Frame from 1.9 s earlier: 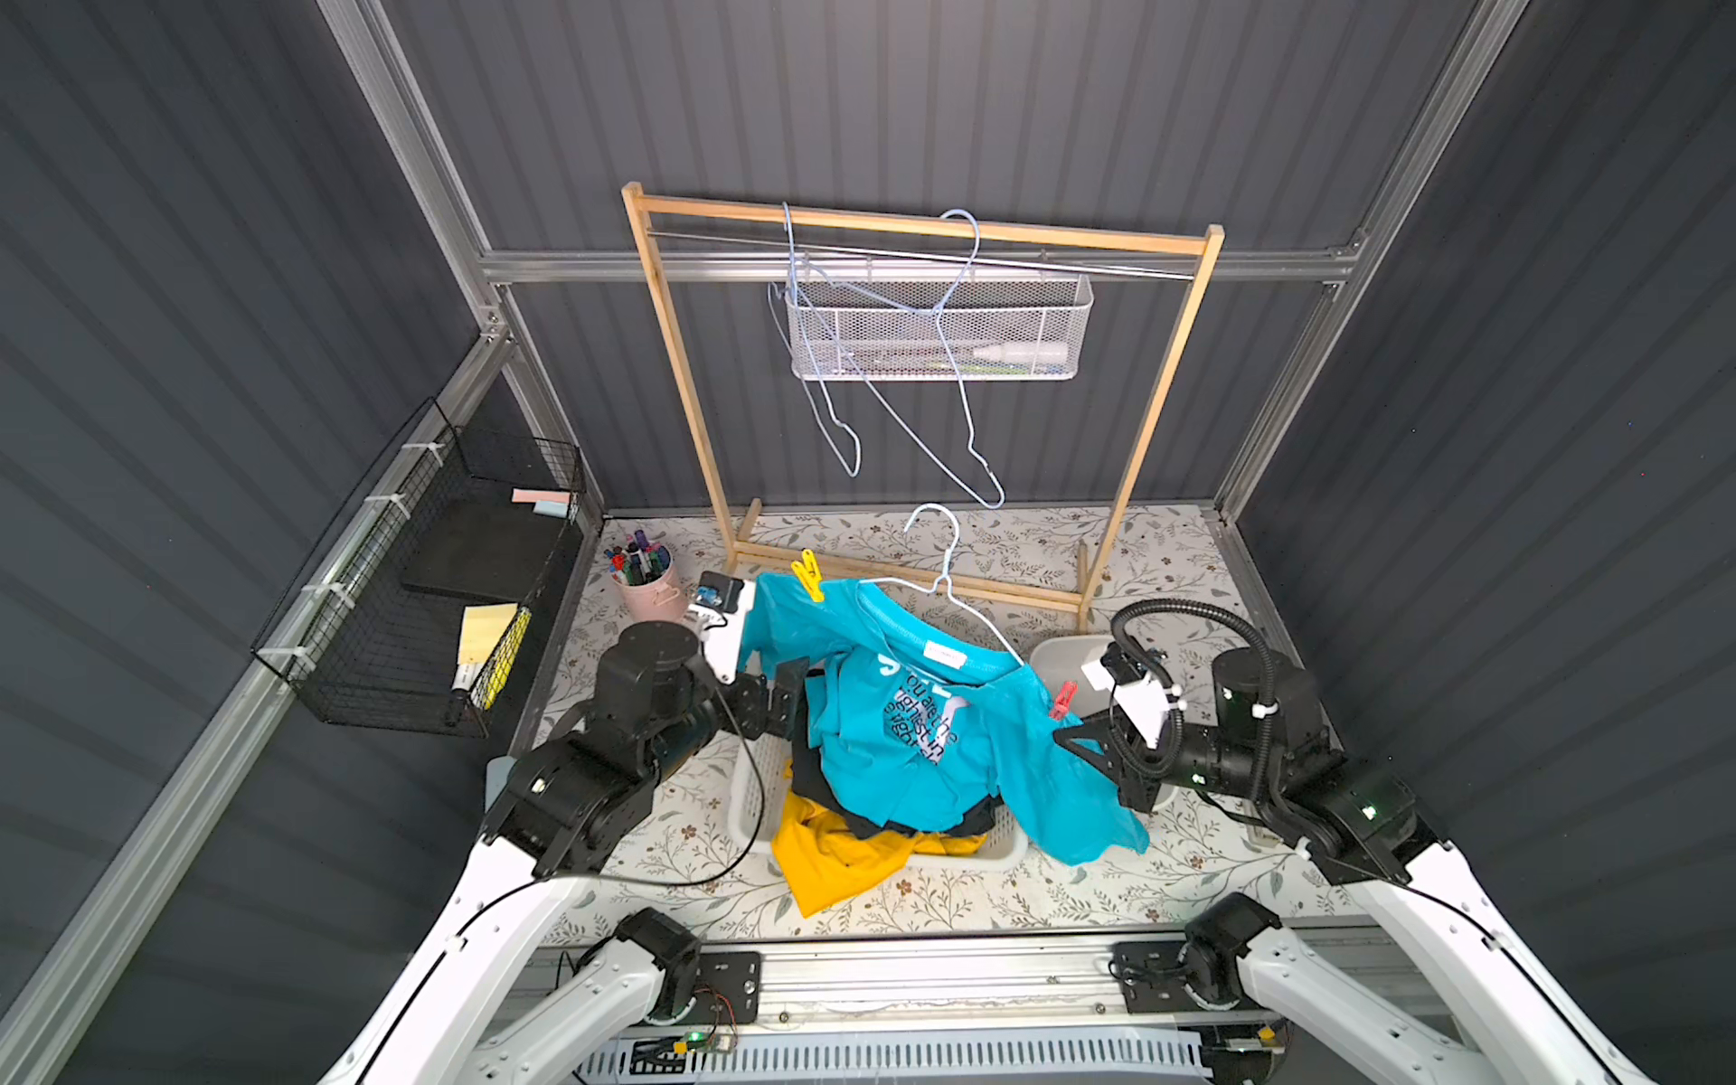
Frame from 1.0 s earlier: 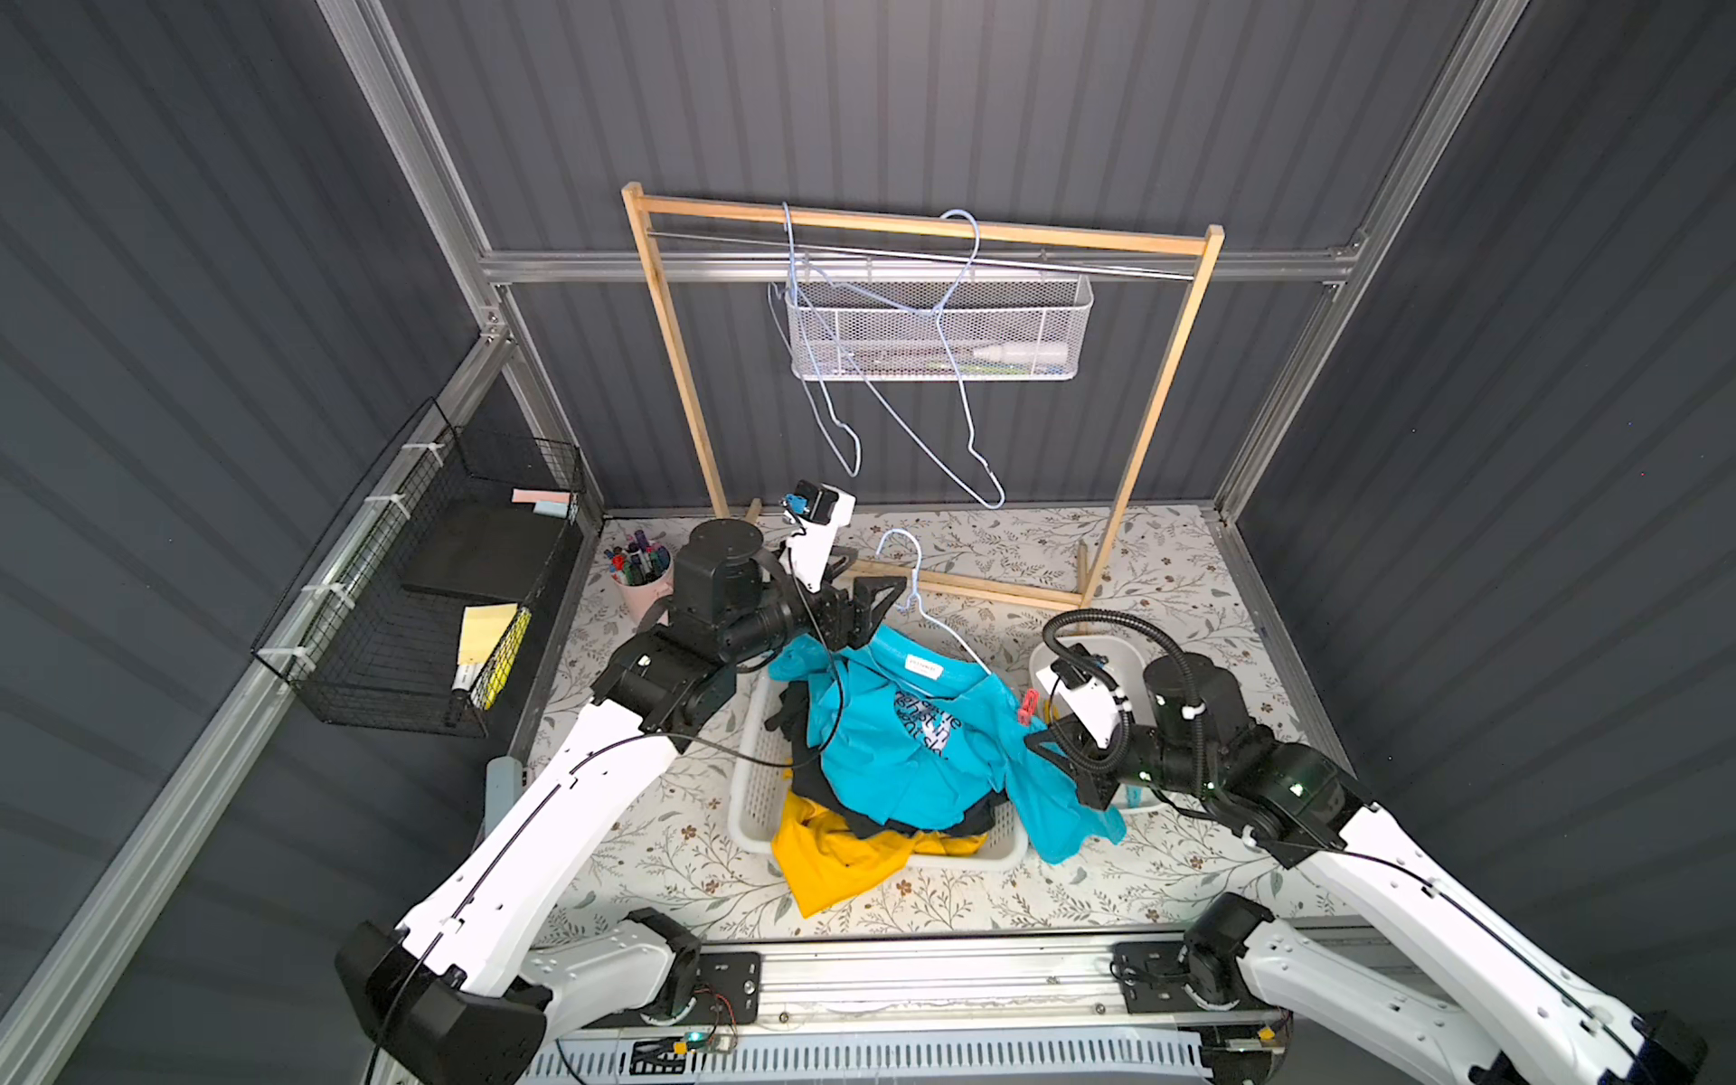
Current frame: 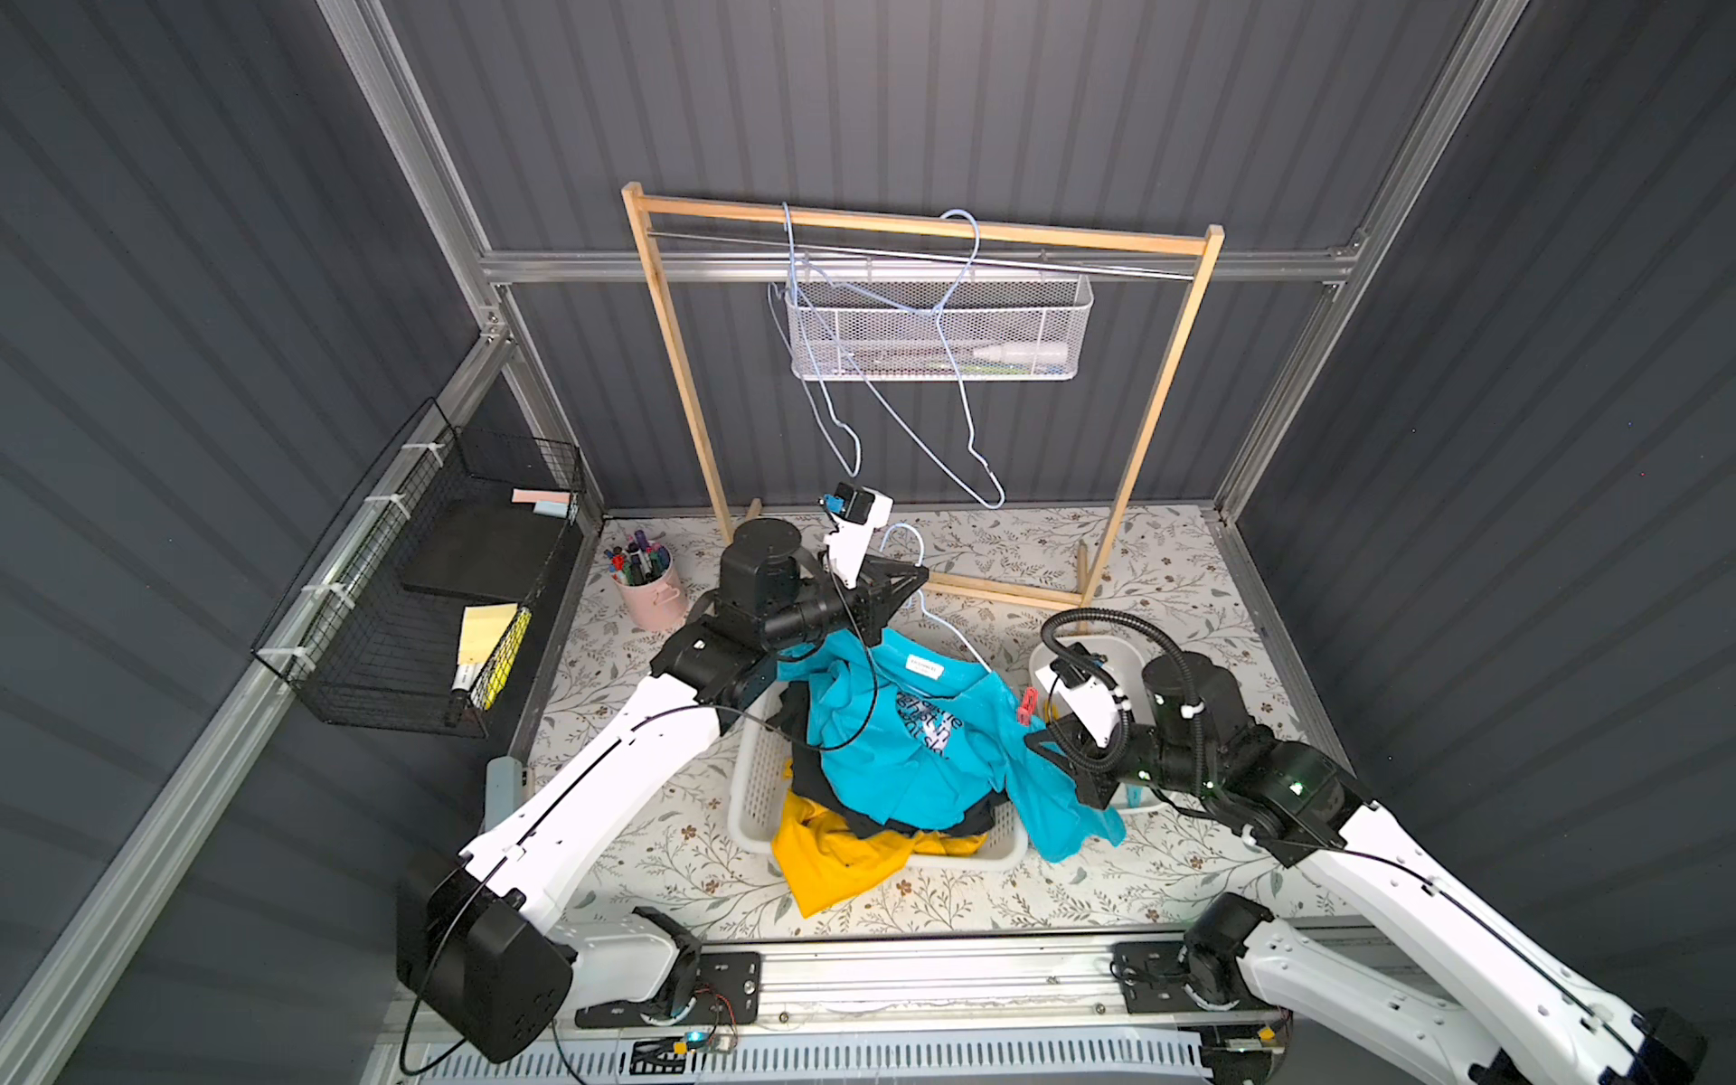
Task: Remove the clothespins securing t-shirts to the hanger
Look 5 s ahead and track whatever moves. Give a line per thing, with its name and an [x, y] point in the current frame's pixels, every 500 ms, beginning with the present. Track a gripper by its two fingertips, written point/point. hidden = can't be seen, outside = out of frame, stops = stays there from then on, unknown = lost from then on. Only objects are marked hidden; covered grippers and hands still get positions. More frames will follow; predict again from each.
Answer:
red clothespin: [1028, 703] [1020, 711] [1013, 720] [1006, 727] hidden hidden hidden hidden hidden hidden [1118, 776]
robot's left gripper: [924, 569]/[925, 571] [930, 583]/[932, 585] [915, 609]/[917, 611] stops
robot's right gripper: [1026, 741]/[1029, 738] [1034, 746]/[1060, 715] [1046, 749]/[1077, 706] [1006, 770]/[1030, 723] [1002, 759]/[1029, 711] [998, 753]/[1022, 704] [991, 748]/[1006, 712] [1001, 735]/[1008, 721] [1048, 695]/[1057, 685] [1062, 703]/[1105, 672] [1028, 705]/[1069, 666]

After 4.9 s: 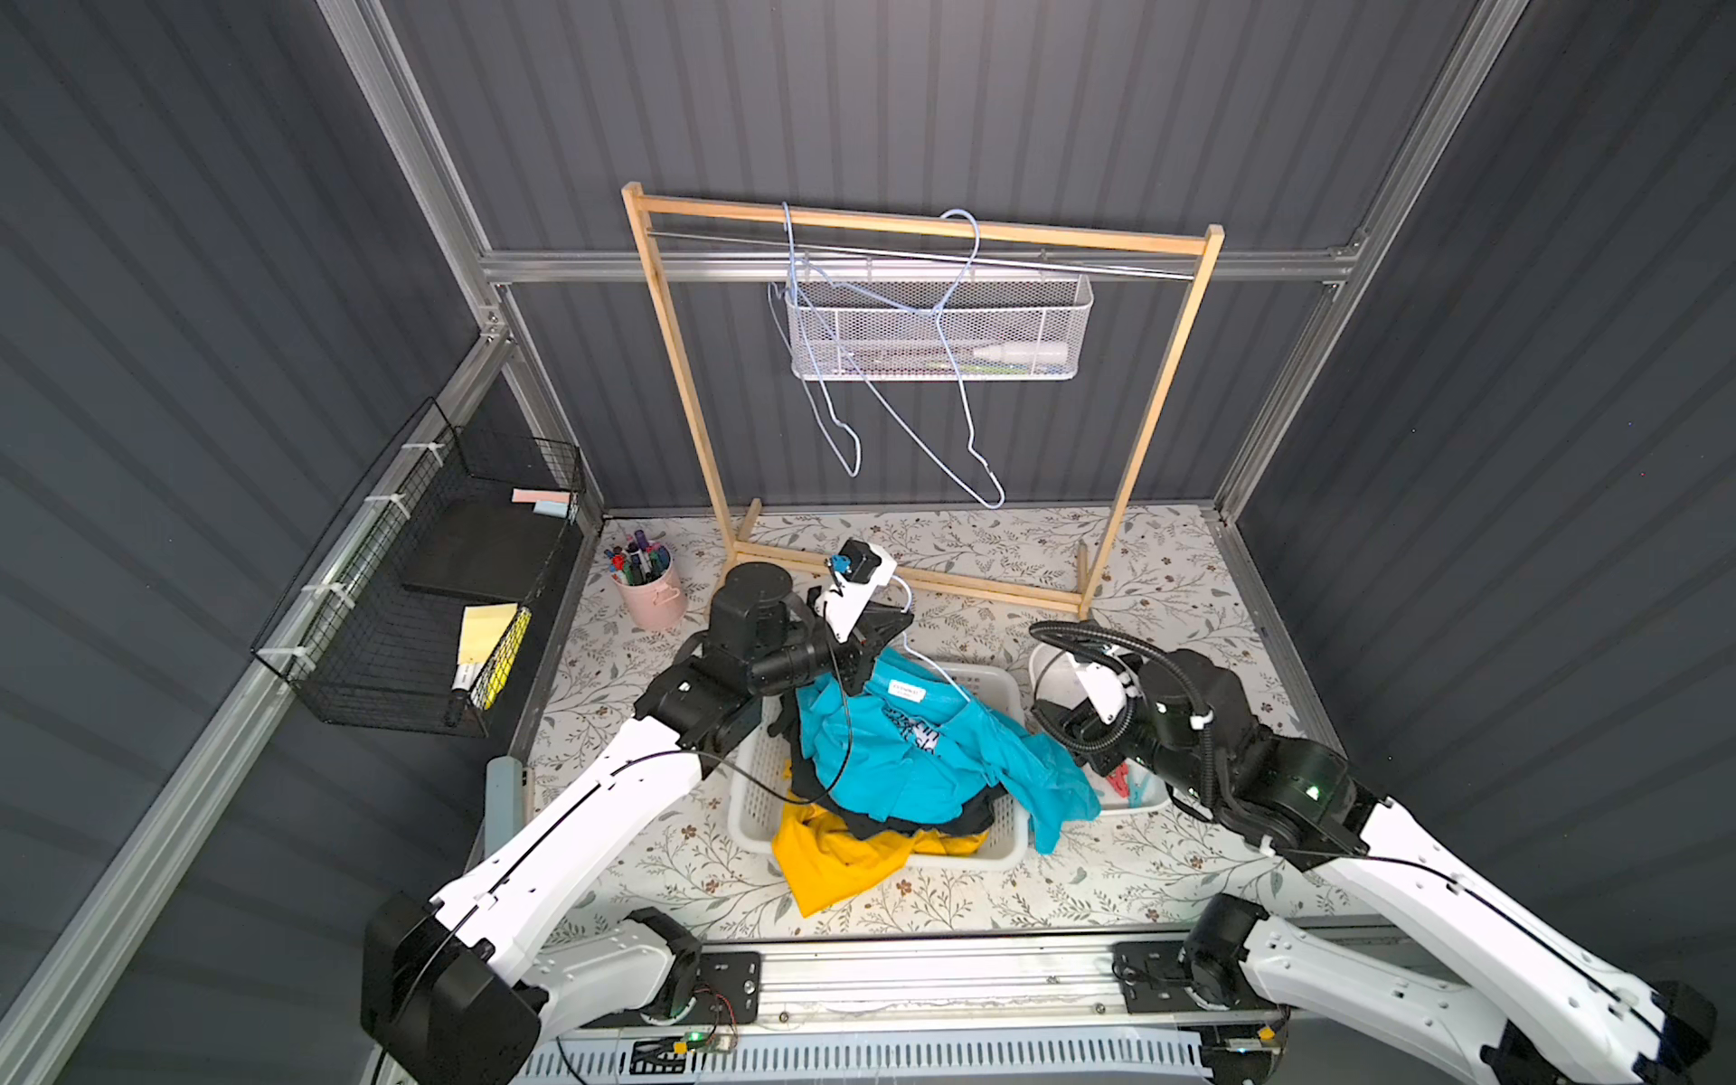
pale wire hanger: [911, 665] [911, 665] [911, 665] [911, 665] [915, 666] [924, 669] [934, 674] stops
robot's left gripper: [904, 610]/[906, 612] [905, 611]/[907, 613] [907, 613]/[909, 615] [910, 616]/[912, 618] [894, 594]/[938, 654] [861, 600]/[905, 668] [849, 558]/[868, 641] [838, 576]/[838, 659] [838, 615]/[829, 691] [842, 619]/[834, 675] [844, 627]/[840, 663]
robot's right gripper: [1040, 703]/[1085, 666] [980, 712]/[1009, 676] [936, 686]/[958, 659] [911, 666]/[921, 654] [923, 662]/[925, 659] [951, 673]/[953, 670] [962, 687]/[964, 685] [976, 699]/[978, 696] stops

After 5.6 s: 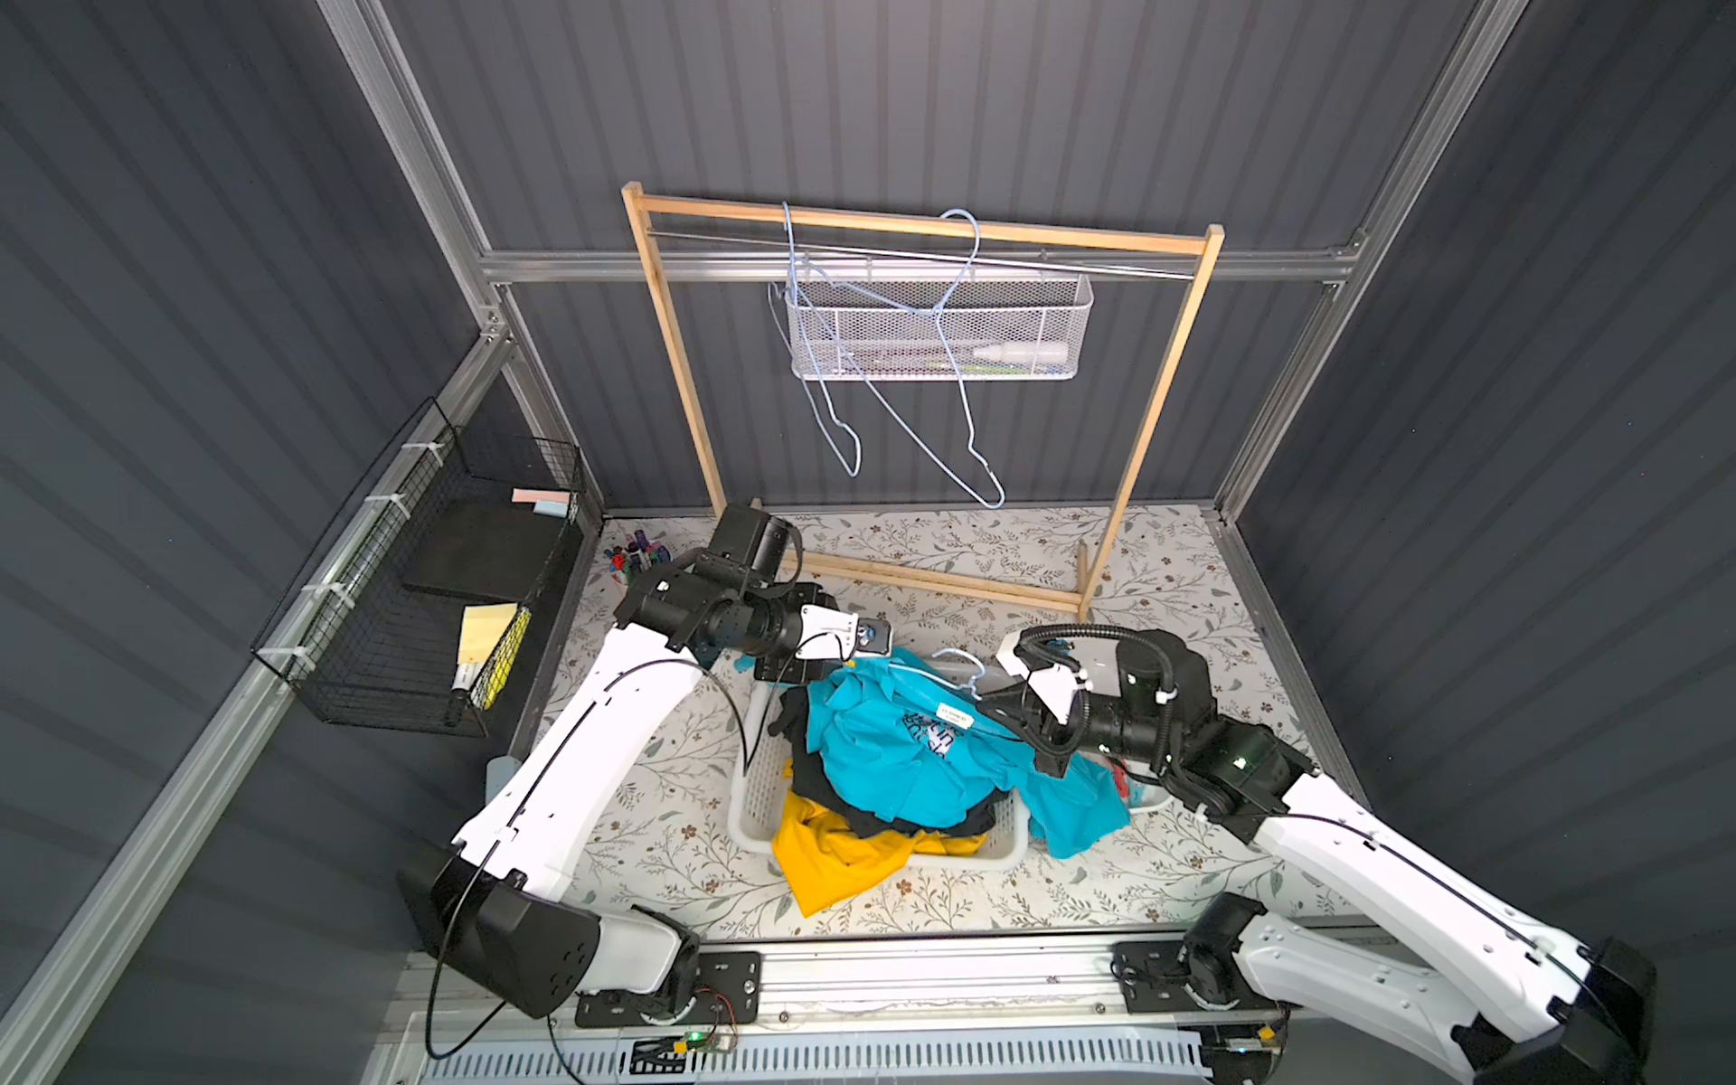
pale wire hanger: [941, 686] [940, 686] [939, 686] [928, 688] [919, 704] [914, 729] [909, 754] stops
robot's left gripper: [840, 621]/[836, 657] [838, 632]/[836, 648] [832, 630]/[831, 642] [825, 658]/[825, 669] [839, 685]/[838, 706] [852, 669]/[852, 698] [891, 656]/[887, 718] [837, 660]/[849, 741] [813, 637]/[847, 709] [814, 638]/[855, 703] [812, 630]/[860, 691]
robot's right gripper: [978, 706]/[980, 703] [978, 706]/[980, 702] [977, 703]/[979, 700] [962, 690]/[964, 686] [922, 685]/[938, 654] [945, 688]/[977, 638] [983, 690]/[1031, 638] [978, 704]/[1024, 653] [963, 733]/[997, 678] [946, 785]/[965, 723] [931, 800]/[946, 750]

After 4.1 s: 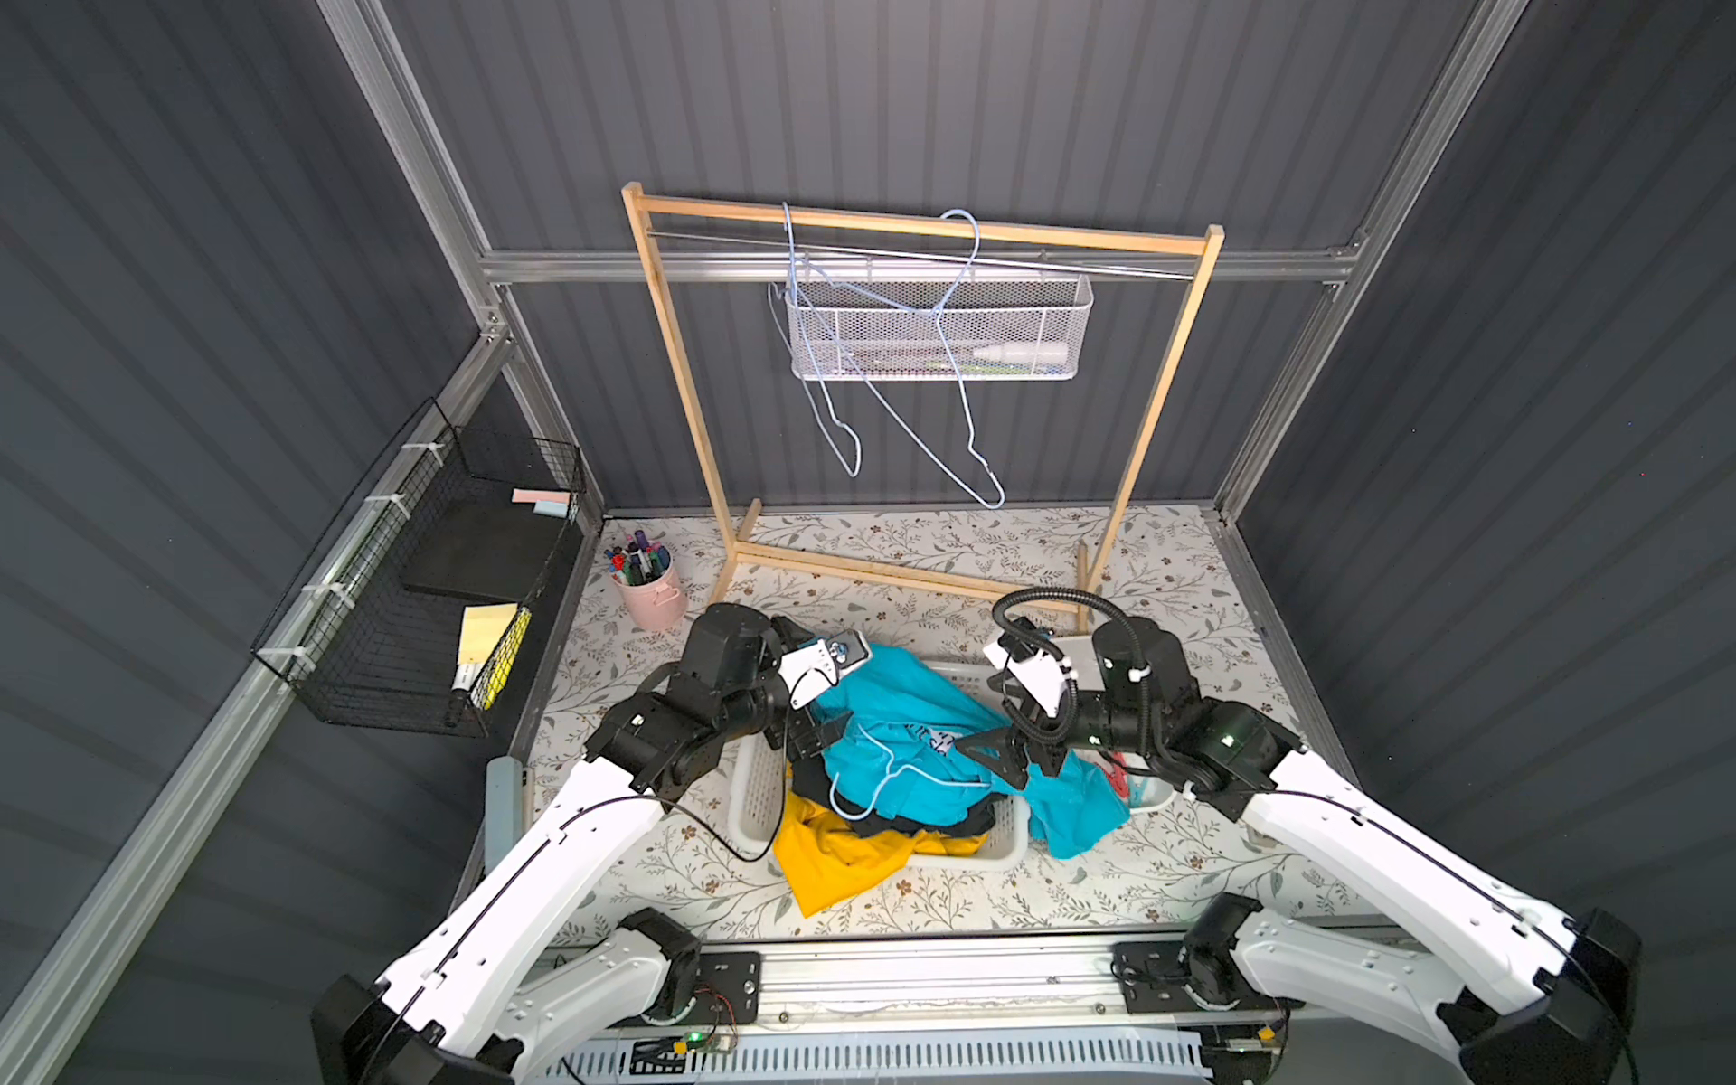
pale wire hanger: [909, 754] [909, 753] [909, 752] [909, 751] [920, 719] [947, 711] [959, 705] [968, 700] [968, 700] [974, 702] [990, 702]
robot's left gripper: [810, 634]/[847, 704] [816, 640]/[857, 704] [812, 628]/[861, 688] [811, 625]/[865, 679] [756, 607]/[827, 641] [705, 597]/[783, 617] [730, 609]/[800, 643] [765, 625]/[823, 675] [781, 606]/[823, 645] [788, 597]/[789, 598] [760, 568]/[761, 568]
robot's right gripper: [957, 747]/[989, 687] [943, 790]/[961, 730] [929, 800]/[944, 754] [926, 789]/[931, 775] [952, 751]/[954, 746] [991, 744]/[993, 739] [1011, 727]/[1013, 723] [1012, 728]/[1014, 724] [1011, 730]/[1013, 726] [1016, 733]/[1018, 729] [1044, 747]/[1046, 742]

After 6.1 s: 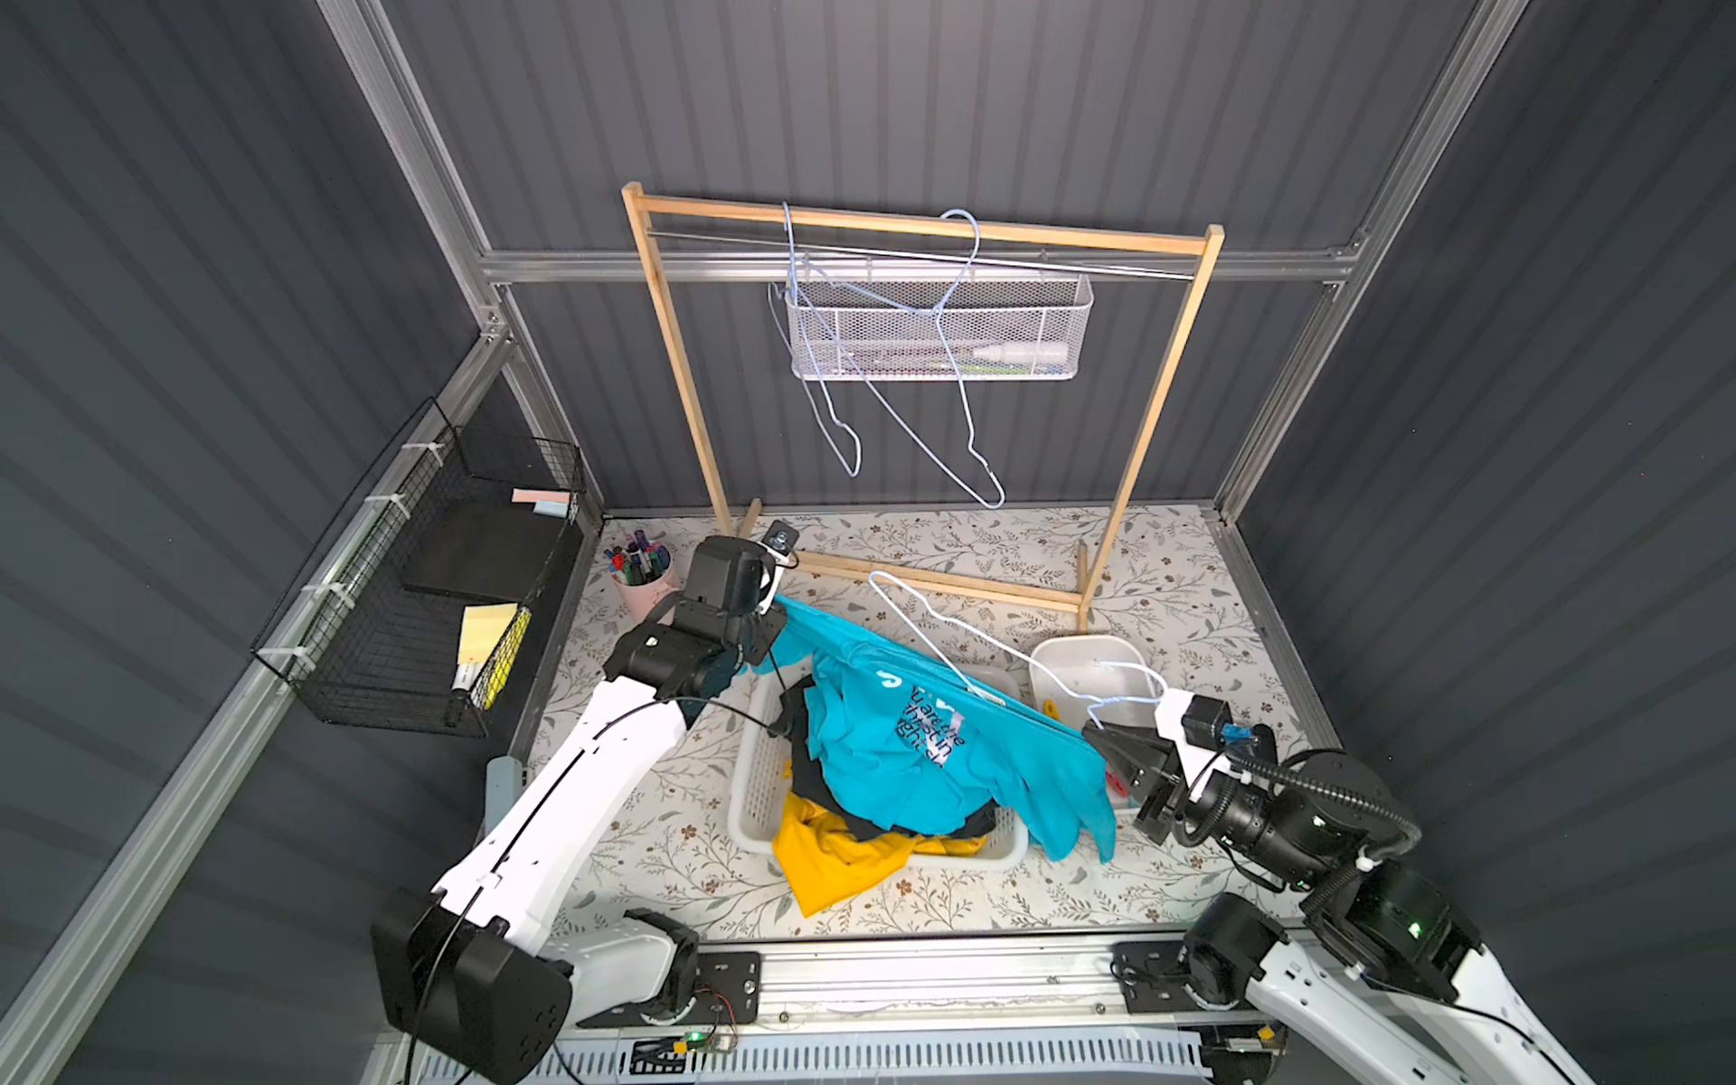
pale wire hanger: [1020, 670] [988, 610] [970, 552] [1036, 553] [1177, 578] [1210, 605] [1223, 614] [1237, 620] stops
robot's left gripper: [735, 587]/[736, 588] [769, 627]/[770, 627] [809, 663]/[820, 673] [818, 670]/[852, 715] [830, 628]/[877, 678] [910, 648]/[957, 707] [1017, 719]/[1055, 788] [1030, 708]/[1069, 766] [1024, 718]/[1033, 730] [1033, 709]/[1057, 772] [1059, 773]/[1055, 841]
robot's right gripper: [1085, 726]/[1088, 723] [1037, 671]/[1040, 668] [1023, 615]/[1026, 612] [1090, 609]/[1094, 606] [1202, 641]/[1206, 640] [1228, 666]/[1233, 665] [1239, 679]/[1244, 678] [1253, 686]/[1258, 685] stops

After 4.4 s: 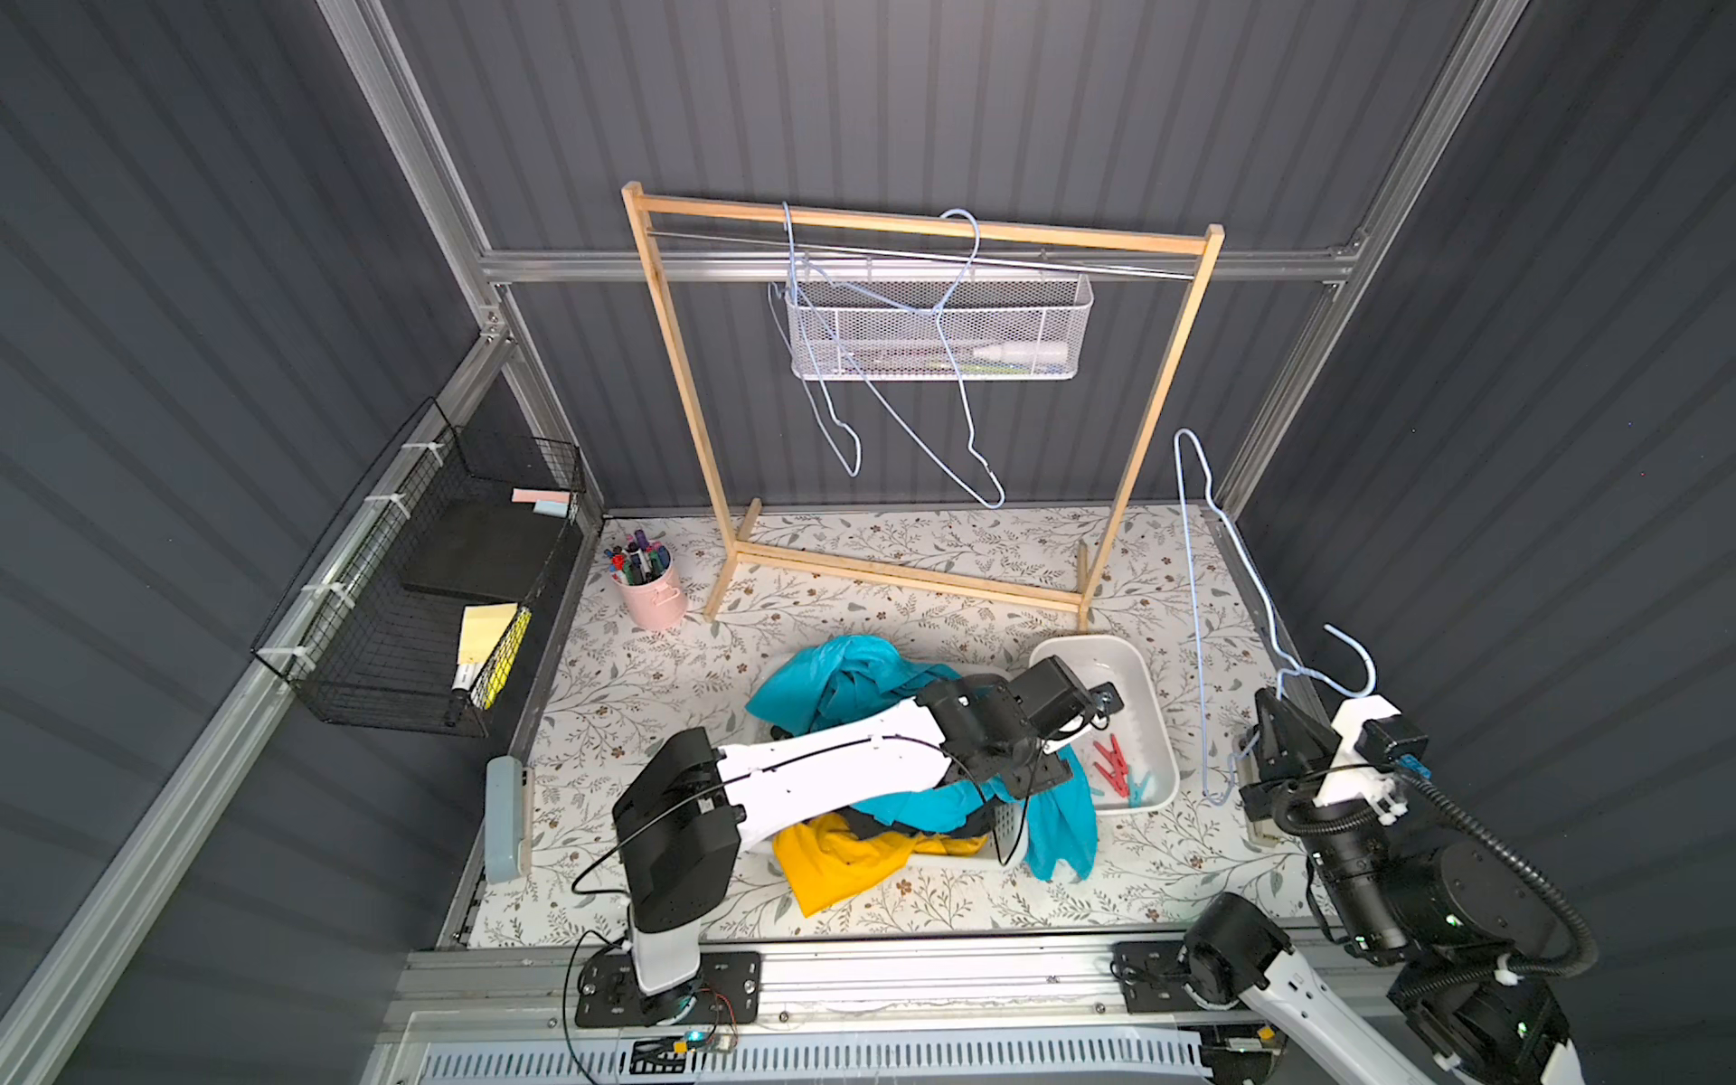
pale wire hanger: [1242, 621] [1245, 627] [1247, 627] [1248, 627] [1200, 620] [1132, 563] [1128, 499] [1133, 436] [1127, 391] [1118, 350] [1123, 345]
robot's left gripper: [1026, 708]/[1051, 757] [1056, 754]/[1058, 824] [1060, 782]/[1054, 820] [1061, 774]/[1060, 776] [1044, 683]/[1044, 685] [936, 685]/[942, 696] [893, 705]/[919, 754] [896, 700]/[926, 771] stops
robot's right gripper: [1258, 689]/[1263, 688] [1261, 692]/[1266, 691] [1263, 693]/[1269, 692] [1264, 693]/[1269, 692] [1234, 684]/[1239, 683] [1164, 611]/[1169, 610] [1159, 524]/[1164, 524] [1157, 453]/[1161, 452] [1153, 370]/[1157, 370] [1140, 333]/[1144, 333] [1119, 359]/[1139, 360]

